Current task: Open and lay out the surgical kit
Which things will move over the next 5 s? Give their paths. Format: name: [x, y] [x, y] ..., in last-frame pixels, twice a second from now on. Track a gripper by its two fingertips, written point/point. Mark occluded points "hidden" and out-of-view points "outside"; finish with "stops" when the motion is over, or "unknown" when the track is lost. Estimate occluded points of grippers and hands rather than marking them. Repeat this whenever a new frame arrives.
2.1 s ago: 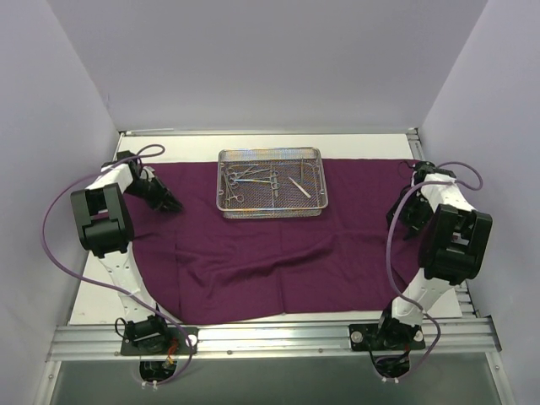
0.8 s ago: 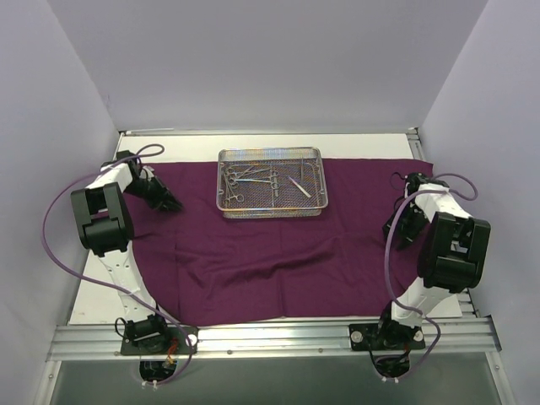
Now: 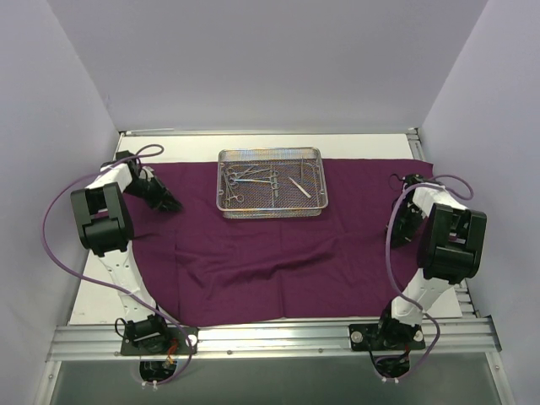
left gripper: [180, 211]/[182, 208] [180, 212]/[183, 208] [181, 213]/[184, 209] [178, 214]/[180, 211] [171, 203]/[175, 200] [166, 192]/[170, 190] [164, 186]/[168, 183] [156, 179]/[164, 174] [161, 201]/[171, 196] [166, 212]/[177, 208] [170, 220]/[181, 216]
right gripper: [391, 245]/[394, 247] [434, 249]/[436, 252] [437, 255]/[440, 257] [419, 198]/[428, 205] [390, 176]/[407, 186] [372, 167]/[394, 178] [368, 161]/[391, 172] [363, 163]/[388, 174] [346, 164]/[374, 175] [335, 177]/[363, 187] [332, 181]/[360, 191]

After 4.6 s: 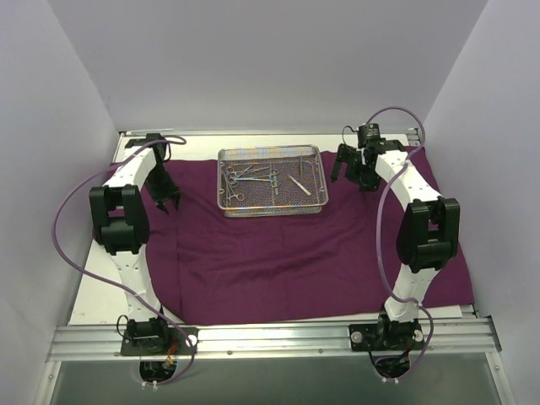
purple cloth wrap: [287, 237] [287, 237] [287, 237] [287, 237] [287, 237] [285, 237] [280, 238] [274, 240] stops
left gripper: [167, 213]/[178, 210] [171, 222]/[182, 218] [170, 226]/[180, 223] [171, 229]/[177, 227] [168, 231]/[171, 230] [134, 241]/[137, 239] [103, 242]/[108, 237] [121, 232]/[132, 221] [145, 199]/[160, 189] [157, 197]/[171, 187] [156, 198]/[167, 187]
right gripper: [332, 181]/[361, 191] [332, 181]/[359, 191] [331, 181]/[359, 191] [330, 180]/[358, 191] [326, 181]/[353, 191] [306, 191]/[334, 197] [294, 195]/[322, 200] [305, 188]/[332, 193] [330, 170]/[357, 175] [344, 182]/[374, 187] [354, 184]/[382, 195]

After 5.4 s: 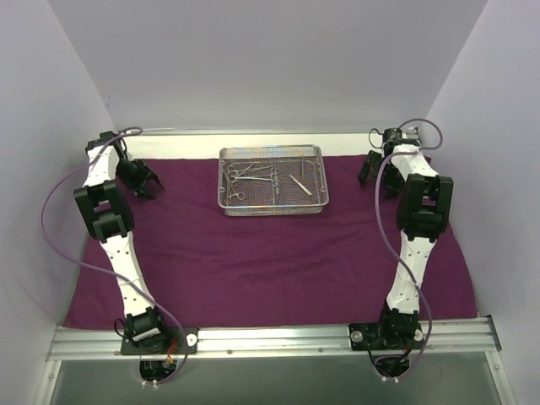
left gripper: [154, 198]/[164, 187] [140, 198]/[152, 187] [141, 199]/[152, 187] [140, 199]/[150, 187] [135, 192]/[145, 181] [146, 193]/[157, 183] [161, 201]/[173, 191] [162, 200]/[174, 190] [163, 201]/[174, 191] [161, 201]/[174, 191] [178, 197]/[193, 187]
right gripper: [360, 184]/[389, 197] [360, 183]/[389, 195] [359, 183]/[388, 194] [363, 184]/[391, 194] [356, 182]/[385, 190] [320, 226]/[349, 227] [306, 279]/[332, 278] [302, 282]/[330, 280] [304, 261]/[334, 261] [323, 220]/[354, 224] [319, 164]/[346, 168]

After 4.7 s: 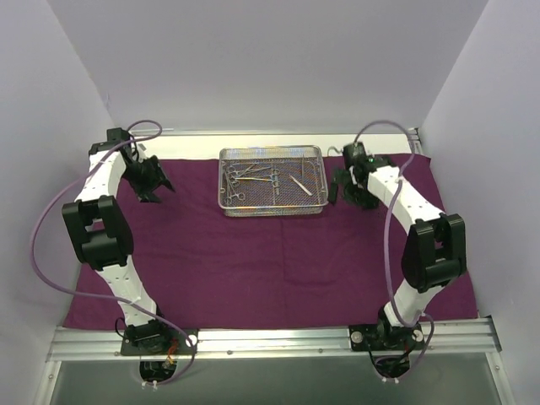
wire mesh tray: [273, 181] [273, 181] [273, 181] [267, 175] [234, 188] [214, 200] [212, 207] stops
flat steel scalpel handle: [300, 185] [300, 185] [300, 185] [294, 177] [263, 188] [245, 200] [241, 206] stops
thin steel tweezers: [303, 167] [303, 167] [303, 167] [296, 159] [265, 170] [246, 182] [243, 188] stops
steel tweezers: [277, 182] [277, 182] [277, 182] [271, 176] [239, 188] [220, 200] [217, 206] stops
long ring-handled forceps: [258, 179] [258, 179] [258, 179] [252, 173] [220, 186] [201, 197] [199, 203] stops
ring-handled steel clamp: [250, 172] [250, 172] [250, 172] [243, 167] [210, 180] [191, 192] [189, 197] stops
ring-handled steel clamp: [232, 187] [232, 187] [232, 187] [226, 184] [192, 198] [172, 211] [171, 218] stops
small steel scissors: [242, 170] [242, 170] [242, 170] [234, 167] [200, 181] [181, 192] [179, 198] stops
left gripper: [160, 202]/[175, 191] [193, 190]/[209, 180] [213, 183]/[223, 177] [213, 178]/[217, 176] [178, 193]/[182, 190] [153, 203]/[161, 198] [143, 204]/[158, 196] [166, 195]/[184, 191] [192, 187]/[211, 189] [189, 198]/[206, 203] [191, 200]/[205, 205]
right gripper: [332, 204]/[363, 208] [313, 170]/[338, 172] [308, 173]/[328, 173] [310, 168]/[319, 169] [283, 180]/[287, 180] [260, 192]/[270, 190] [248, 198]/[269, 194] [266, 195]/[292, 192] [289, 192]/[317, 192] [292, 198]/[320, 198] [294, 197]/[321, 198]

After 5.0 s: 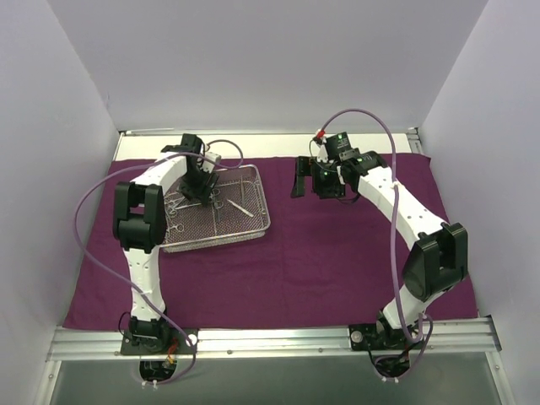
left gripper: [191, 200]/[206, 205] [192, 204]/[201, 206] [192, 207]/[196, 207] [193, 201]/[200, 201] [194, 204]/[208, 206] [194, 210]/[208, 212] [193, 212]/[202, 212] [193, 210]/[197, 210] [192, 203]/[195, 203] [189, 202]/[196, 203] [185, 210]/[202, 212]
right gripper: [294, 197]/[321, 198] [293, 194]/[320, 195] [292, 190]/[319, 191] [285, 188]/[311, 190] [278, 182]/[302, 186] [277, 180]/[299, 184] [277, 182]/[300, 186] [277, 182]/[299, 186] [273, 182]/[295, 186] [271, 181]/[292, 185] [269, 178]/[289, 184]

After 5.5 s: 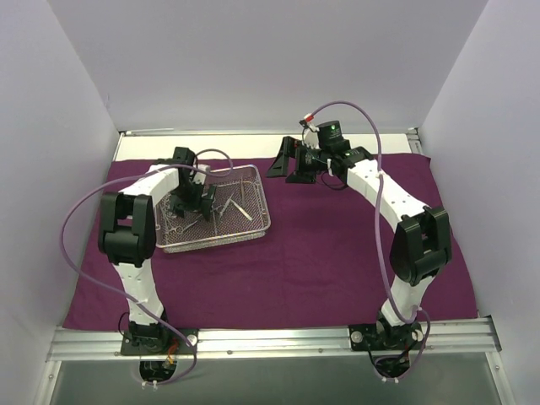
small steel scissors: [177, 201] [177, 201] [177, 201] [177, 201] [177, 201] [177, 201] [176, 200] [175, 200] [175, 199] [187, 197] [219, 196]
left gripper: [181, 217]/[208, 220] [189, 219]/[202, 221] [197, 219]/[200, 219] [194, 208]/[197, 208] [173, 207]/[201, 208] [170, 199]/[191, 201] [173, 195]/[186, 196] [178, 196]/[183, 196] [179, 193]/[182, 193] [189, 187]/[192, 186] [220, 182]/[220, 181]
right gripper: [267, 176]/[286, 182] [267, 177]/[287, 182] [267, 177]/[287, 182] [264, 174]/[284, 179] [261, 178]/[281, 182] [262, 181]/[282, 186] [262, 184]/[283, 189] [262, 183]/[283, 189] [262, 183]/[283, 188] [257, 183]/[275, 188] [244, 184]/[252, 188]

